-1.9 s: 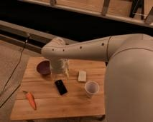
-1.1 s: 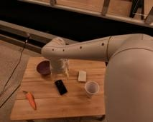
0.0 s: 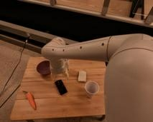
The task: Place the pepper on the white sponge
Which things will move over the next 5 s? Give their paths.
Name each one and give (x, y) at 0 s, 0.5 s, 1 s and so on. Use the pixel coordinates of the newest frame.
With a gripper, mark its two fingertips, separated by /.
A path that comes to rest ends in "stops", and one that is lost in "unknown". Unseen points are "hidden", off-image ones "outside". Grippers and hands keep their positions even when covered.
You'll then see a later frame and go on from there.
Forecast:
robot's right gripper: (53, 80)/(68, 79) (53, 80)/(68, 79) (53, 82)/(68, 79) (45, 90)/(59, 83) (36, 97)/(48, 87) (30, 103)/(42, 92) (26, 105)/(38, 94) (22, 106)/(34, 95) (22, 105)/(34, 94) (26, 103)/(32, 96) (29, 100)/(30, 99)

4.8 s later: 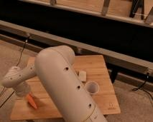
orange pepper: (31, 100) (33, 97) (36, 93) (41, 88) (49, 82) (57, 76) (63, 72) (67, 71) (72, 71) (74, 71) (77, 71)
robot's right gripper: (28, 100)/(30, 99) (29, 99)/(30, 98) (33, 93)/(34, 92) (39, 86)/(39, 85) (48, 78)/(48, 77) (56, 73)/(57, 72) (62, 70)/(63, 69) (66, 69)/(67, 69) (70, 69)/(71, 69) (73, 69)/(74, 68) (76, 69)/(77, 68)

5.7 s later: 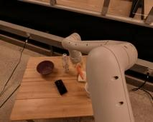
orange pepper: (80, 71) (81, 72) (83, 73) (83, 74) hidden hidden hidden hidden hidden hidden (83, 75)
robot's right gripper: (79, 69)/(79, 69) (80, 70)/(81, 70) (82, 72)/(82, 71) (82, 74)/(83, 73) (82, 75)/(83, 74) (80, 76)/(85, 73) (76, 77)/(88, 70) (76, 77)/(88, 70) (76, 77)/(88, 69) (75, 74)/(87, 68) (73, 72)/(86, 66)

